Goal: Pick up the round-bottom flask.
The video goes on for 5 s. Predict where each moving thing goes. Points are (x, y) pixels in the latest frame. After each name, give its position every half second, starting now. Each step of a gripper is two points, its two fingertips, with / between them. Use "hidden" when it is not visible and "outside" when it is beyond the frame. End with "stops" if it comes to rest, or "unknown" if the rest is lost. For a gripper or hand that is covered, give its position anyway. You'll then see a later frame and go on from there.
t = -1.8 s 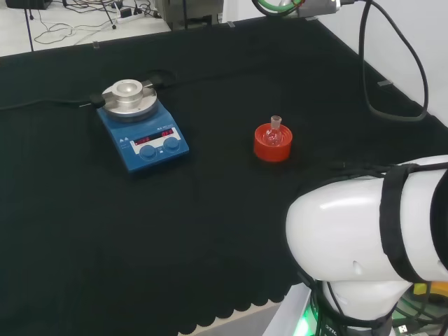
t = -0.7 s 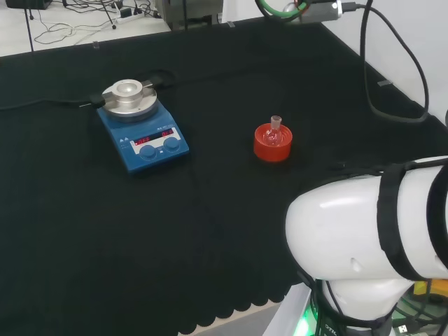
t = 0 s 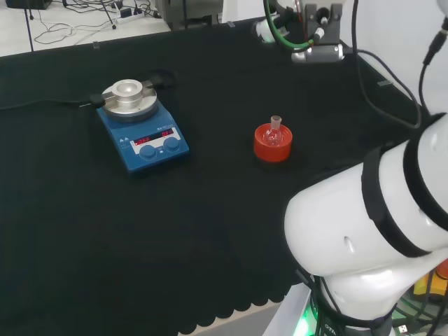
robot gripper: (260, 41)/(256, 29) (270, 76)/(265, 65) (277, 105)/(272, 94) (274, 109)/(268, 99) (272, 119)/(267, 110) (272, 124)/(267, 115) (272, 128)/(268, 119) (273, 129)/(269, 120) (274, 125)/(271, 116) (275, 120)/(271, 110) (275, 121)/(271, 111)

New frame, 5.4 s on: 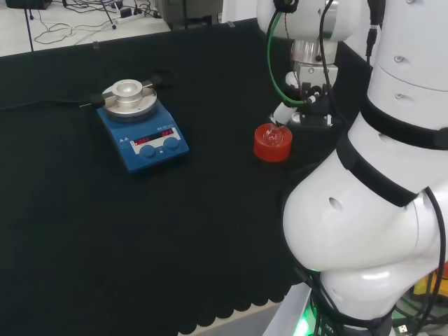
robot gripper: (276, 125)/(272, 116) (275, 133)/(271, 122) (272, 135)/(269, 124) (269, 135)/(266, 124) (267, 135)/(264, 124) (268, 134)/(264, 124) (272, 132)/(269, 122) (277, 130)/(274, 121) (277, 130)/(273, 120) (273, 131)/(269, 121) (270, 135)/(267, 123)

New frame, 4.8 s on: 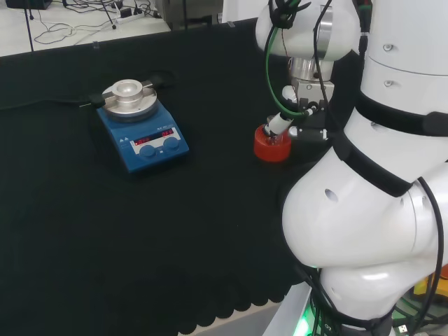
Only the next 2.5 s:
round-bottom glass flask: (273, 132) (273, 132) (273, 132) (273, 132) (274, 131) (276, 120)
robot gripper: (270, 135)/(267, 123) (268, 134)/(265, 123) (266, 135)/(263, 124) (268, 135)/(265, 124) (270, 132)/(270, 122) (270, 122)/(269, 111)

